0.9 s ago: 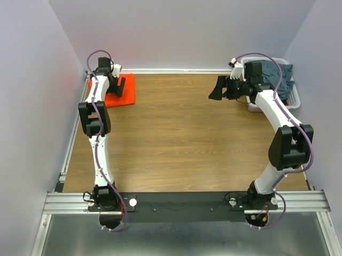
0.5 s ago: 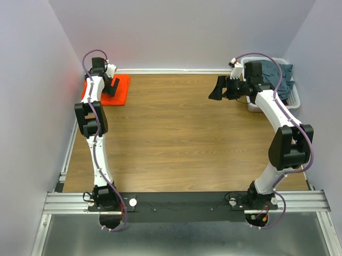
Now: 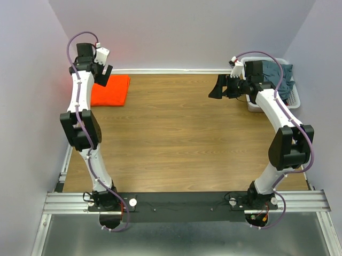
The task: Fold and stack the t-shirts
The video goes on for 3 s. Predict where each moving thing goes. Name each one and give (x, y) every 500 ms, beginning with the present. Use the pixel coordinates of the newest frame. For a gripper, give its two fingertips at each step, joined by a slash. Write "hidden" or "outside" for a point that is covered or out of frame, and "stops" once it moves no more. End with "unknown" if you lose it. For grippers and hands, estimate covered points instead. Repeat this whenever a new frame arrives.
folded orange t-shirt: (106, 90) (106, 90) (106, 89) (107, 87) (108, 83) stops
robot's left gripper: (86, 76)/(102, 83) (87, 108)/(101, 114) (93, 108)/(106, 113) (95, 101)/(109, 104) (97, 96)/(111, 99) (99, 87)/(113, 92) (127, 94)/(141, 103)
robot's right gripper: (210, 95)/(221, 95) (210, 95)/(222, 95) (210, 96)/(222, 95) (210, 96)/(222, 95) (209, 97)/(221, 96) (211, 96)/(224, 95) (223, 104)/(238, 101)

